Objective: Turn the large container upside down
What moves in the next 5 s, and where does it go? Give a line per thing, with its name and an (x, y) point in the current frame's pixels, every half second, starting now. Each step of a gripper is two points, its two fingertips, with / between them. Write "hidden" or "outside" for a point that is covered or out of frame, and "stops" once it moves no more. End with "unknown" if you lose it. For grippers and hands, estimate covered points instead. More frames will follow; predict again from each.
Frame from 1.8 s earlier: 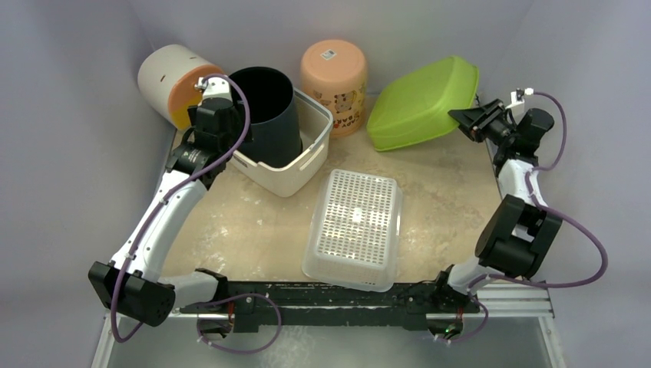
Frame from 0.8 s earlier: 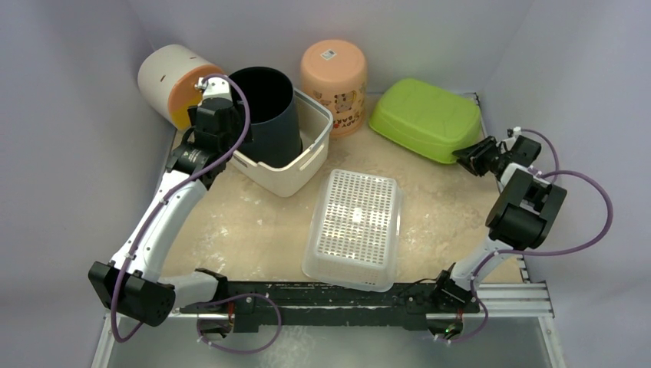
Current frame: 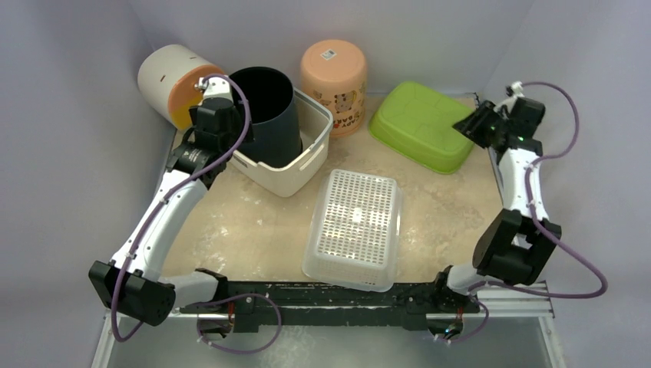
green plastic tub: (424, 127) (424, 127) (424, 127) (424, 127) (437, 120) (442, 118) stops
white perforated tray: (354, 229) (354, 229) (355, 225) (359, 214) (404, 199) (450, 203) (473, 208) stops
robot's left gripper: (215, 129)/(243, 125) (218, 129)/(246, 126) (221, 132)/(249, 129) (221, 131)/(248, 129) (221, 131)/(249, 129) (221, 131)/(249, 129) (220, 130)/(250, 128) (220, 126)/(250, 123) (234, 97)/(264, 107) (271, 115)/(292, 130) (280, 124)/(289, 130)
robot's right gripper: (453, 126)/(462, 132) (367, 156)/(377, 155) (350, 206)/(360, 203) (356, 186)/(367, 187) (408, 164)/(418, 169) (461, 167)/(470, 176) (474, 171)/(486, 181) (414, 120)/(430, 123) (398, 129)/(414, 131) (397, 134)/(413, 136) (397, 136)/(413, 137)

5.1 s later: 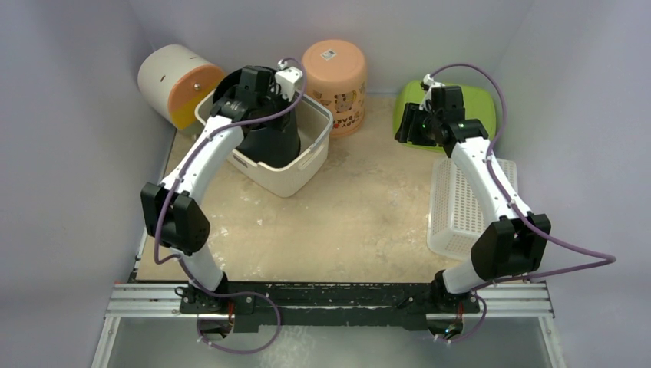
dark blue cylindrical bin: (258, 117) (246, 119) (215, 98) (234, 69) (305, 75) (350, 117) (384, 139) (399, 155) (392, 179) (387, 180) (386, 178)
robot's left gripper: (287, 121)/(288, 121) (277, 112)/(278, 112) (248, 74)/(249, 74) (228, 36)/(229, 36) (287, 42)/(287, 42) (318, 86)/(319, 85) (359, 104)/(360, 104) (371, 124)/(371, 124) (369, 147)/(369, 147) (361, 149)/(362, 149) (361, 148)/(362, 147)
robot's right gripper: (397, 136)/(413, 138) (399, 140)/(416, 142) (407, 134)/(423, 137) (431, 126)/(448, 131) (450, 115)/(467, 121) (459, 107)/(475, 114) (460, 108)/(477, 114) (462, 112)/(479, 118) (461, 120)/(478, 127) (455, 157)/(471, 164) (453, 164)/(469, 171)

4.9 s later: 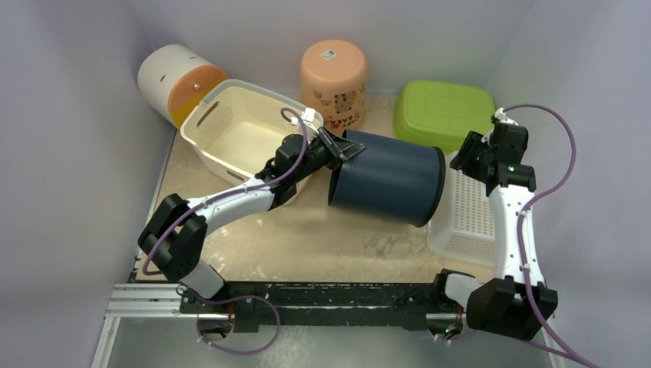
dark blue cylindrical bin: (387, 178) (384, 176) (381, 176) (378, 176) (378, 183) (379, 184) (380, 182) (382, 171) (377, 152) (369, 147) (365, 144)
large cream basket: (255, 141) (255, 141) (255, 141) (255, 141) (255, 141) (255, 141) (255, 141) (255, 141) (253, 141) (248, 140) (242, 138)
robot's left gripper: (361, 147)/(362, 147) (356, 147)/(357, 147) (344, 148)/(347, 146) (339, 149)/(347, 146) (329, 159)/(340, 156) (322, 163)/(333, 160) (317, 176)/(327, 173) (328, 179)/(337, 177) (321, 202)/(331, 201) (321, 200)/(332, 199) (321, 192)/(331, 192)
robot's right gripper: (453, 162)/(469, 169) (437, 165)/(451, 170) (424, 160)/(436, 163) (420, 152)/(433, 154) (419, 161)/(431, 165) (422, 161)/(423, 161) (423, 157)/(424, 158) (427, 146)/(428, 147) (402, 127)/(403, 127) (385, 122)/(387, 122) (370, 124)/(372, 124)

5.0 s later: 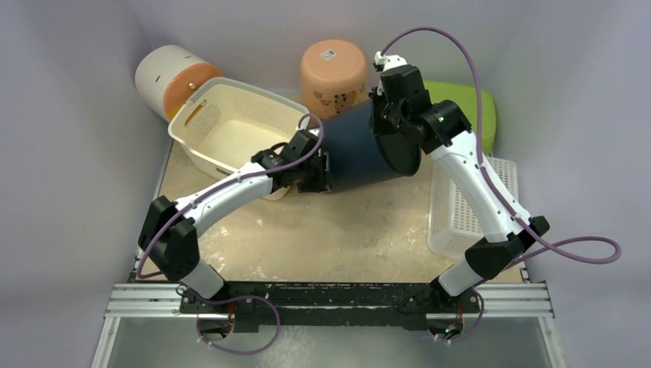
dark blue cylindrical bin: (364, 144) (365, 145) (366, 147) (383, 140) (377, 138) (372, 137) (378, 141) (400, 138) (409, 139) stops
robot's left gripper: (321, 189)/(332, 188) (307, 173)/(319, 172) (317, 145)/(317, 145) (337, 161)/(337, 161) (321, 153)/(321, 153) (294, 148)/(295, 148) (283, 149)/(285, 149) (280, 147)/(283, 147) (275, 151)/(285, 150) (281, 153)/(300, 156) (273, 155)/(292, 160)
robot's right gripper: (369, 124)/(371, 123) (371, 123)/(372, 123) (372, 130)/(373, 129) (374, 140)/(375, 140) (364, 134)/(365, 133) (352, 136)/(353, 135) (347, 142)/(353, 139) (366, 138)/(376, 135) (391, 141)/(405, 139) (390, 114)/(408, 111) (386, 113)/(403, 110)

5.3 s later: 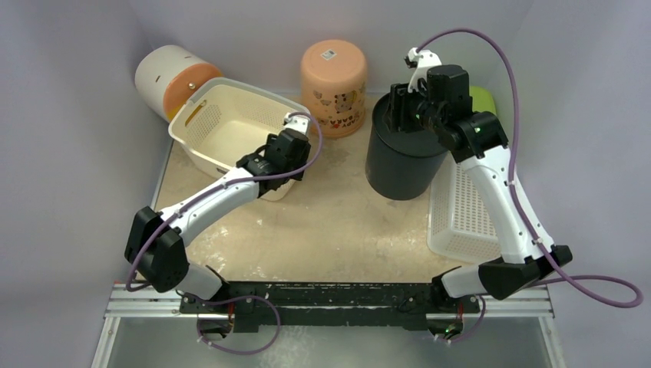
large cream basket: (242, 138) (221, 154) (233, 151) (294, 134) (332, 132) (325, 139) (307, 143) stops
robot's left gripper: (275, 161)/(294, 166) (286, 164)/(288, 164) (293, 154)/(295, 154) (329, 110)/(331, 110) (334, 105)/(335, 103) (305, 118)/(305, 117) (289, 132)/(289, 131) (282, 140)/(286, 129) (271, 128)/(284, 115) (265, 125)/(280, 112) (257, 117)/(274, 105)
robot's right gripper: (385, 116)/(403, 113) (384, 120)/(401, 116) (393, 114)/(411, 112) (400, 108)/(418, 107) (405, 107)/(423, 106) (404, 109)/(422, 108) (401, 113)/(420, 112) (392, 115)/(417, 112) (387, 115)/(411, 111) (385, 118)/(408, 114) (385, 120)/(408, 116)

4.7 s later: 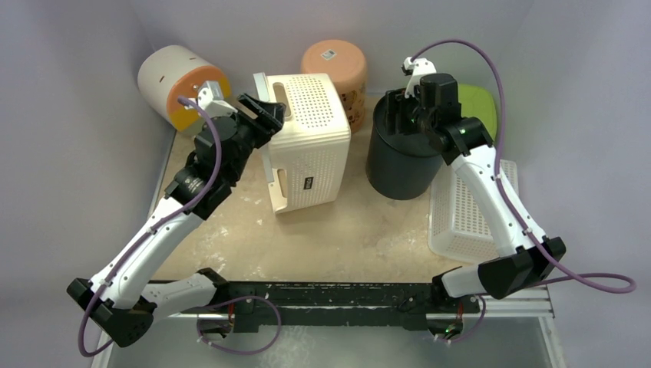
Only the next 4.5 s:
large cream basket: (304, 141) (304, 141) (304, 141) (299, 142) (278, 137) (266, 125) (264, 158) (268, 156) stops
orange printed bucket: (334, 88) (334, 88) (334, 88) (334, 88) (334, 88) (334, 88) (346, 90) stops
robot's left gripper: (265, 117)/(281, 105) (245, 125)/(260, 113) (250, 130)/(265, 119) (259, 124)/(259, 123) (235, 142)/(235, 141) (224, 161)/(224, 160) (228, 212)/(228, 212) (229, 208)/(241, 197) (217, 174)/(234, 159) (238, 142)/(260, 133)
robot's right gripper: (385, 120)/(408, 115) (384, 122)/(407, 117) (382, 125)/(405, 121) (383, 126)/(405, 122) (382, 129)/(404, 124) (380, 130)/(402, 126) (378, 132)/(400, 128) (375, 129)/(402, 122) (375, 107)/(406, 99) (375, 96)/(407, 89)

